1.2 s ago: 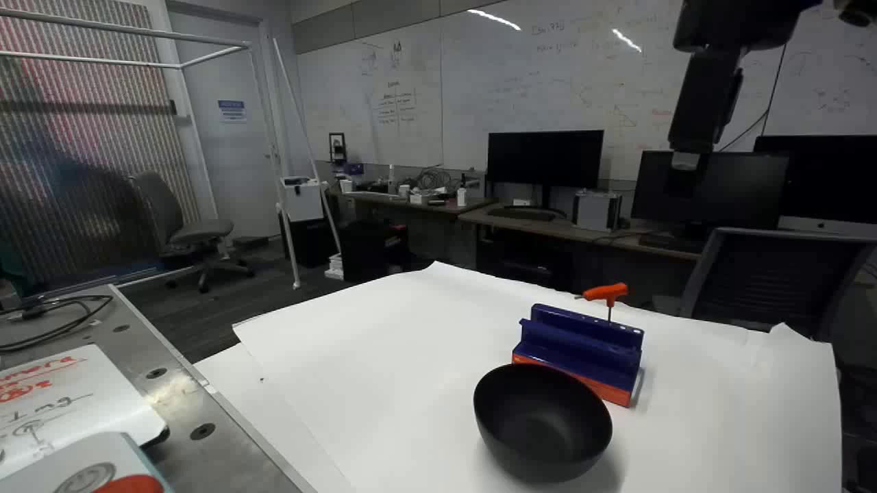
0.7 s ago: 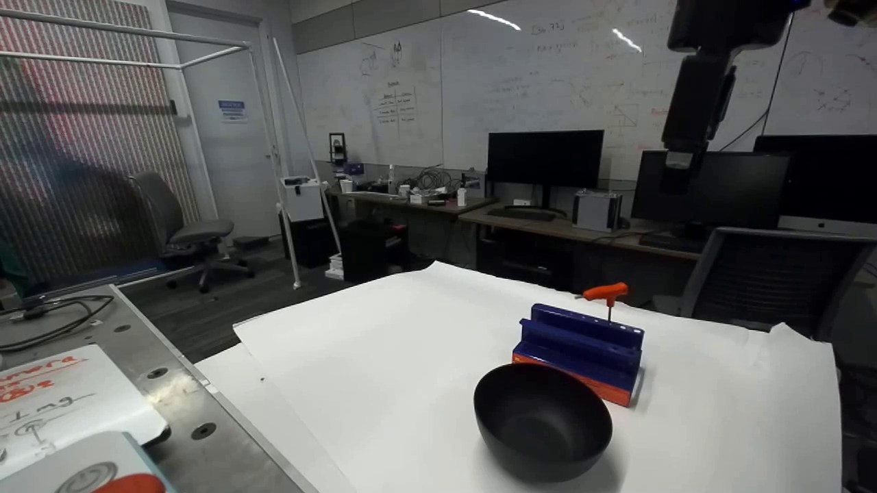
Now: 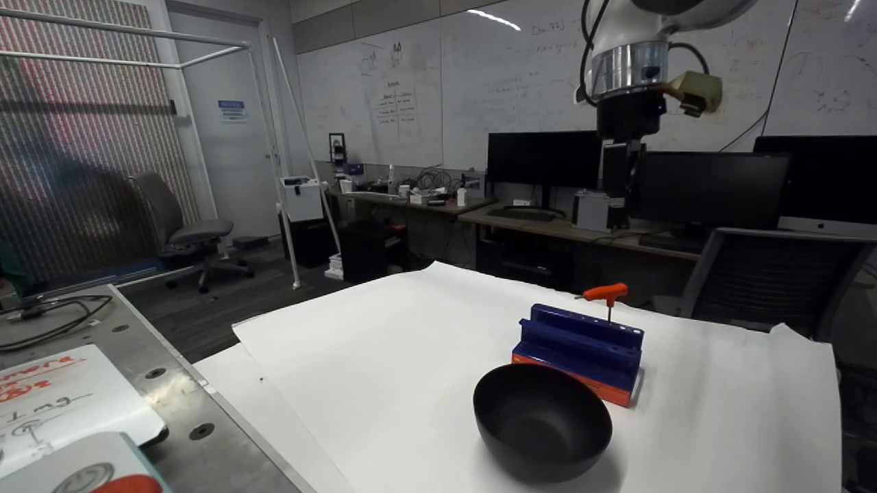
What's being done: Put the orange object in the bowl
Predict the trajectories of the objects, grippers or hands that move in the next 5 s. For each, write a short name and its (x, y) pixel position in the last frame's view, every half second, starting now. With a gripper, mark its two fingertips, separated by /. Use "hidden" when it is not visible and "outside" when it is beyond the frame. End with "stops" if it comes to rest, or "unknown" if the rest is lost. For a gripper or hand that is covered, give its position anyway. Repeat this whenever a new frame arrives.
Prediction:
orange T-handle hex key: (607, 320) (607, 320) (607, 320) (607, 320) (607, 320) (607, 320) (606, 300) (586, 253) (546, 252) (513, 324) (515, 353)
gripper: (633, 216)/(620, 226) (616, 247)/(610, 255) (612, 265)/(609, 273) (611, 274)/(611, 282) (603, 286)/(605, 295) (604, 296)/(606, 301) (605, 286)/(605, 288) (591, 212)/(590, 212) (548, 227)/(542, 221) (515, 313)/(507, 309) (522, 333)/(514, 330)

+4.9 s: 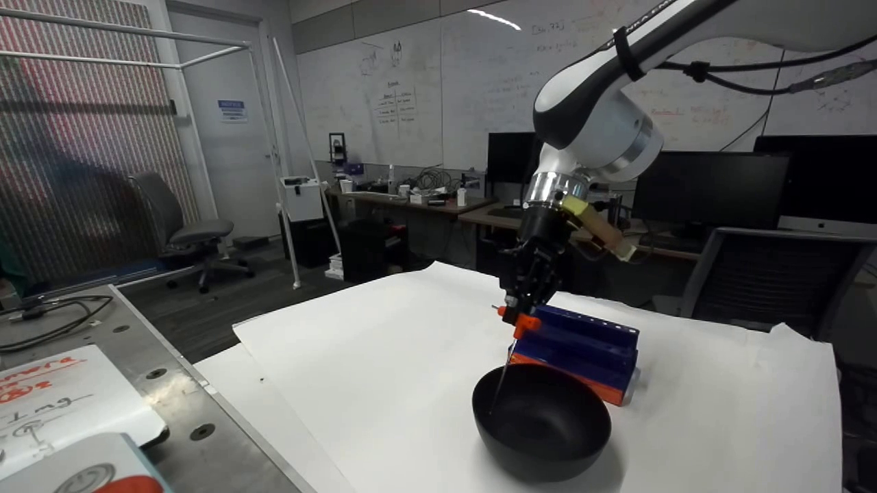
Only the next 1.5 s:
orange T-handle hex key: (511, 349) (527, 366) (542, 389) (536, 392)
gripper: (519, 330)/(511, 327) (533, 345)/(525, 342) (559, 359)/(543, 353) (565, 341)/(529, 326)

